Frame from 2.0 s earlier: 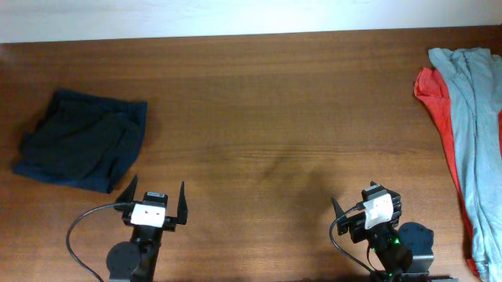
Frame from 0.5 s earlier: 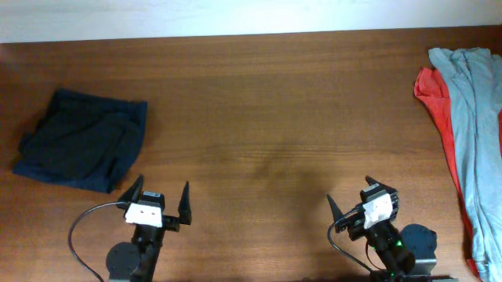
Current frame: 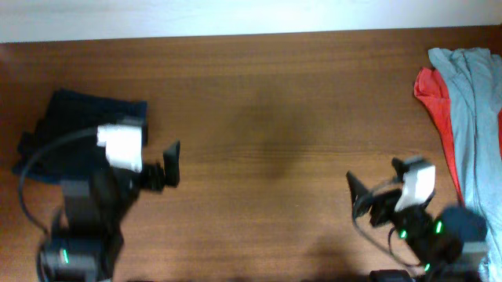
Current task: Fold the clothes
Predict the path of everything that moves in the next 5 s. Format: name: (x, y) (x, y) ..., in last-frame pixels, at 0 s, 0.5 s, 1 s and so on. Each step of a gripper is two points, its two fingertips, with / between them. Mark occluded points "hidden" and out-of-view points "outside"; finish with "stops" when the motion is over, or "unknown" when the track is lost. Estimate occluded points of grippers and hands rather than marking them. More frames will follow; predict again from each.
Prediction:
light blue t-shirt: (480, 149) (480, 149) (480, 149) (480, 149) (480, 149) (480, 149) (460, 147) (423, 143) (411, 137) (406, 135) (406, 135)
robot's left gripper: (127, 136)/(174, 141) (138, 118)/(182, 121) (139, 120)/(183, 122) (139, 120)/(183, 123) (139, 120)/(183, 122) (139, 120)/(183, 122) (139, 119)/(183, 122) (130, 119)/(176, 121) (119, 119)/(167, 120) stops
robot's right gripper: (350, 172)/(393, 159) (385, 142)/(423, 159) (480, 188)/(498, 222) (490, 211)/outside (491, 210)/outside (492, 222)/(492, 222) (456, 162)/(456, 162) (324, 130)/(324, 130) (263, 154)/(289, 148) (296, 155)/(324, 152) (313, 160)/(313, 160)

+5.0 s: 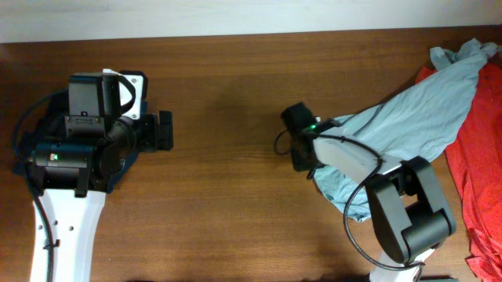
light blue t-shirt: (406, 135) (304, 161) (304, 161) (304, 161) (304, 161) (304, 145) (304, 145) (304, 145) (298, 147) (273, 160) (247, 173)
robot's left gripper: (120, 121)/(167, 122) (110, 117)/(158, 117) (138, 131)/(181, 134) (208, 191)/(239, 201) (231, 209)/(234, 211) (240, 158)/(247, 161) (206, 146)/(206, 146) (177, 121)/(190, 123) (181, 116)/(197, 119) (179, 116)/(195, 119) (103, 104)/(129, 102)
robot's right gripper: (313, 160)/(313, 160) (239, 229)/(240, 225) (277, 177)/(301, 166) (288, 182)/(321, 177) (321, 162)/(354, 170) (321, 173)/(354, 176) (287, 167)/(313, 160) (312, 102)/(338, 109) (319, 101)/(330, 107) (282, 99)/(284, 98) (229, 172)/(245, 156)

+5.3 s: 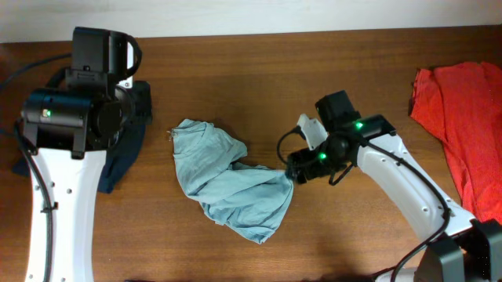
light blue t-shirt: (232, 181) (232, 181) (257, 177) (271, 166) (276, 159) (276, 159) (269, 135) (256, 131) (245, 135) (245, 137) (239, 148)
robot's left gripper: (113, 101)/(139, 100) (113, 100)/(141, 99) (112, 102)/(142, 101) (120, 105)/(152, 104) (194, 148)/(215, 151) (220, 161)/(222, 161) (201, 106)/(201, 106) (174, 100)/(174, 100) (150, 91)/(150, 91) (150, 91)/(150, 91) (134, 88)/(134, 88)
robot's right gripper: (287, 176)/(312, 168) (277, 205)/(300, 197) (323, 188)/(324, 188) (363, 115)/(397, 113) (329, 128)/(370, 128) (327, 131)/(368, 131) (328, 132)/(368, 132) (331, 139)/(367, 141) (323, 137)/(352, 142) (317, 142)/(322, 143) (372, 132)/(372, 132)

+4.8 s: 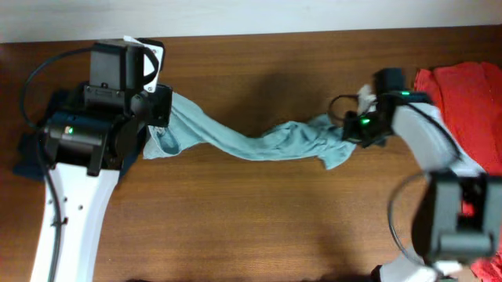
light blue t-shirt: (246, 138) (228, 162) (225, 169) (244, 150) (259, 135) stops
robot's left gripper: (148, 92)/(148, 92) (85, 109)/(85, 109) (137, 47)/(137, 47) (141, 84)/(172, 93) (201, 159)/(220, 167) (218, 184)/(241, 198) (214, 199)/(214, 199) (183, 171)/(183, 171) (178, 173)/(178, 173) (176, 173)/(176, 173) (167, 155)/(167, 155)
robot's right gripper: (344, 138)/(344, 138) (397, 143)/(398, 143) (383, 122)/(387, 123) (360, 139)/(386, 148) (359, 143)/(387, 153) (359, 144)/(387, 153) (359, 144)/(387, 154) (347, 179)/(368, 189) (344, 185)/(360, 194) (354, 185)/(359, 188) (380, 168)/(380, 168)

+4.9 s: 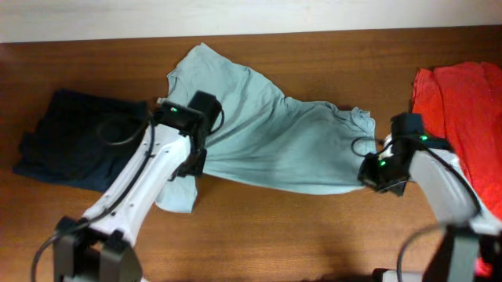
light blue t-shirt: (261, 133) (263, 141) (237, 169) (279, 163) (275, 156) (275, 156) (275, 156) (275, 156) (275, 156) (268, 153) (266, 153)
robot's left gripper: (173, 167)/(173, 167) (133, 134)/(133, 134) (54, 129)/(54, 129) (152, 55)/(152, 55) (162, 48)/(196, 63) (75, 54)/(131, 61) (156, 103)/(185, 107) (178, 133)/(197, 135) (194, 144)/(194, 144) (150, 91)/(150, 91) (128, 101)/(150, 103)
robot's right gripper: (366, 180)/(366, 180) (419, 151)/(419, 151) (474, 133)/(474, 133) (426, 96)/(427, 96) (373, 69)/(399, 79) (380, 87)/(416, 98) (371, 116)/(407, 129) (360, 134)/(394, 146) (360, 134)/(394, 146) (352, 147)/(381, 158) (353, 159)/(379, 170)

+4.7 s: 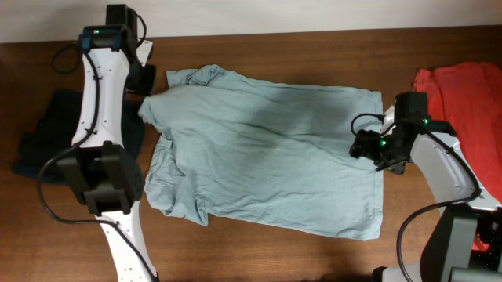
robot's left gripper: (129, 90)/(148, 93) (130, 105)/(152, 108) (115, 125)/(142, 124) (157, 205)/(182, 198) (175, 224)/(175, 224) (172, 231)/(172, 231) (166, 233)/(167, 232) (149, 205)/(163, 196) (166, 128)/(168, 128) (199, 125)/(202, 125) (198, 130)/(203, 130)
robot's right gripper: (351, 151)/(378, 162) (352, 167)/(379, 178) (358, 170)/(393, 184) (352, 169)/(385, 183) (370, 162)/(398, 180) (375, 172)/(382, 177) (394, 179)/(402, 184) (387, 123)/(403, 134) (361, 100)/(364, 101) (331, 110)/(331, 110) (333, 92)/(333, 92)

